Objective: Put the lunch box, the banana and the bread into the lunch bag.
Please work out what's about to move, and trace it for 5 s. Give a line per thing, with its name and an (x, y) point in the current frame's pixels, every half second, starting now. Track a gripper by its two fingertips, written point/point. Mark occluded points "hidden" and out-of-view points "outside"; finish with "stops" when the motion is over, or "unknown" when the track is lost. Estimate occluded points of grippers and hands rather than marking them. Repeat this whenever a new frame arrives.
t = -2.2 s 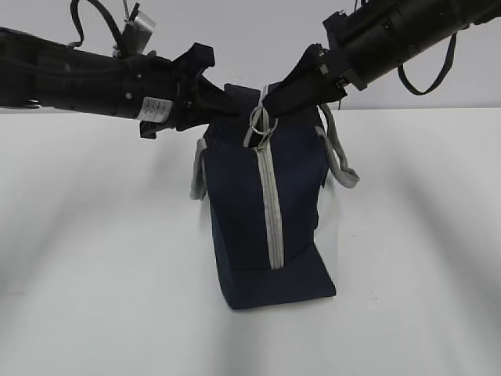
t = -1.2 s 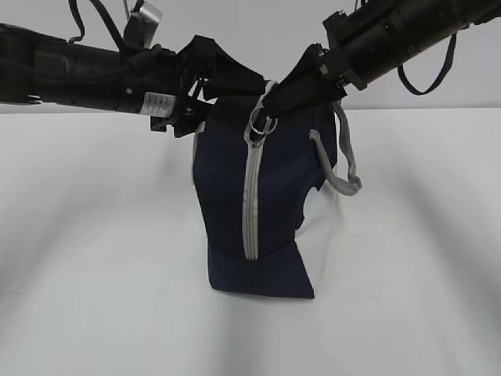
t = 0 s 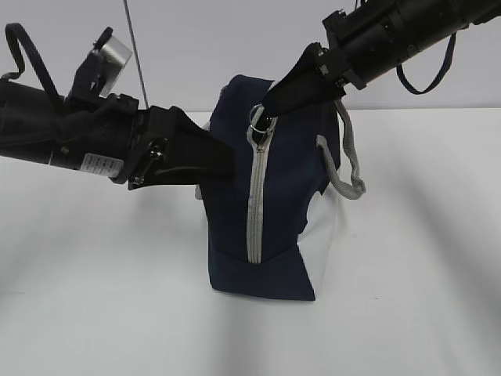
navy lunch bag with grey zipper and handles: (271, 187) (272, 188) (274, 189) (274, 189) (274, 189) (274, 192) (273, 197) (273, 201) stops
robot's left gripper: (209, 175)/(233, 162) (223, 193)/(242, 183) (238, 194)/(239, 193) (239, 194)/(240, 194) (241, 195)/(242, 195) (242, 199)/(243, 199) (244, 214)/(244, 214) stops
robot's right gripper: (267, 109)/(267, 109) (267, 108)/(267, 108) (260, 117)/(260, 117) (258, 112)/(258, 112) (260, 107)/(260, 107) (256, 94)/(256, 94) (260, 79)/(260, 79) (255, 86)/(256, 86) (239, 94)/(259, 106) (238, 116)/(260, 130) (244, 139)/(264, 150)

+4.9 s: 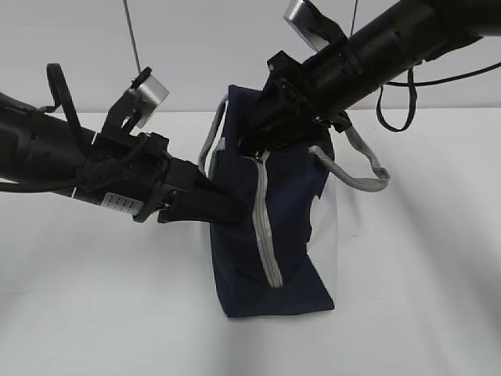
robot's right gripper: (242, 134)/(263, 145) (248, 146)/(269, 156) (245, 160)/(266, 171) (250, 166)/(265, 173) (255, 170)/(263, 175) (253, 159)/(253, 159) (248, 119)/(248, 119) (252, 111)/(252, 111) (249, 88)/(249, 88) (258, 92)/(259, 92) (229, 103)/(252, 113)

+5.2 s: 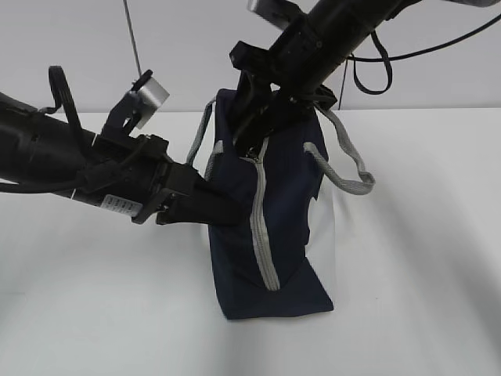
robot's right gripper: (229, 126)/(253, 133) (238, 140)/(263, 147) (246, 168)/(272, 174) (250, 168)/(261, 171) (250, 168)/(250, 168) (246, 147)/(246, 147) (253, 141)/(254, 142) (242, 138)/(271, 147) (247, 138)/(277, 149) (249, 163)/(280, 174) (245, 162)/(250, 164)

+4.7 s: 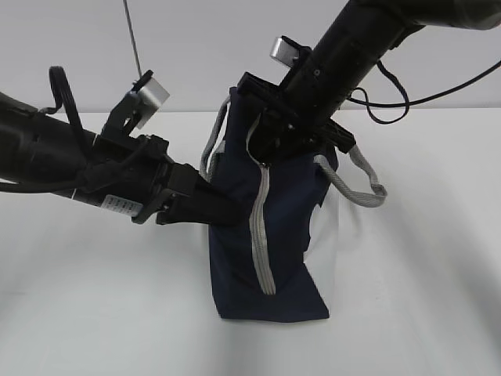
robot's left gripper: (242, 218)/(242, 218) (242, 218)/(242, 218) (242, 218)/(242, 218) (241, 220)/(242, 220) (241, 222)/(241, 222) (239, 228)/(239, 228) (238, 230)/(239, 230) (238, 232)/(239, 232) (195, 177)/(211, 163) (186, 100)/(204, 78) (233, 106)/(254, 89)
robot's right gripper: (247, 162)/(264, 170) (253, 161)/(254, 161) (256, 128)/(256, 128) (266, 120)/(266, 120) (261, 89)/(261, 89) (268, 58)/(268, 58) (271, 51)/(271, 51) (277, 63)/(277, 63) (258, 67)/(258, 67) (259, 70)/(259, 70) (264, 74)/(264, 74)

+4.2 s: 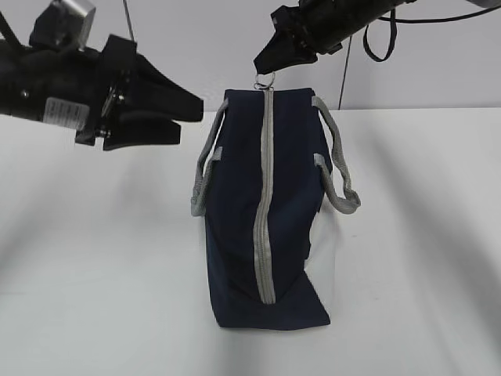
robot's left gripper: (185, 137)/(202, 117) (207, 98)/(225, 77) (240, 112)/(259, 99) (251, 107)/(252, 106) (250, 109)/(251, 109) (250, 109)/(250, 109) (250, 110)/(251, 110) (253, 109)/(253, 108) (216, 109)/(239, 91) (228, 107)/(248, 87) (242, 109)/(258, 94)
robot's right gripper: (258, 69)/(258, 69) (260, 70)/(260, 70) (265, 75)/(265, 75) (260, 67)/(260, 67) (269, 56)/(269, 56) (271, 52)/(271, 52) (258, 77)/(258, 77) (253, 90)/(254, 90) (254, 91)/(254, 90) stops

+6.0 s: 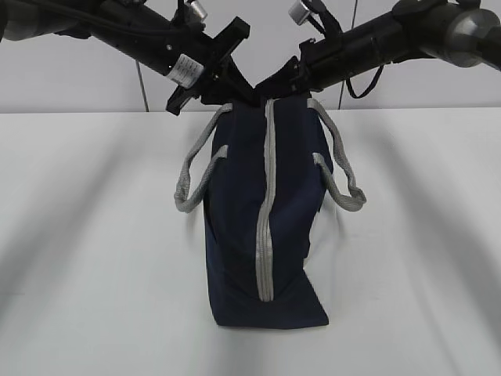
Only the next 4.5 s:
robot's left gripper: (260, 105)/(260, 105) (262, 105)/(262, 104) (263, 104)/(264, 104) (264, 98)/(264, 97) (255, 103)/(262, 97) (238, 103)/(261, 89) (165, 76)/(195, 69) (117, 50)/(154, 48) outside/(33, 118) outside
robot's right gripper: (259, 95)/(259, 95) (262, 95)/(262, 95) (272, 113)/(272, 113) (277, 119)/(277, 119) (261, 99)/(265, 95) (270, 53)/(282, 57) (321, 54)/(344, 65) (366, 98)/(397, 107) (474, 142)/outside outside

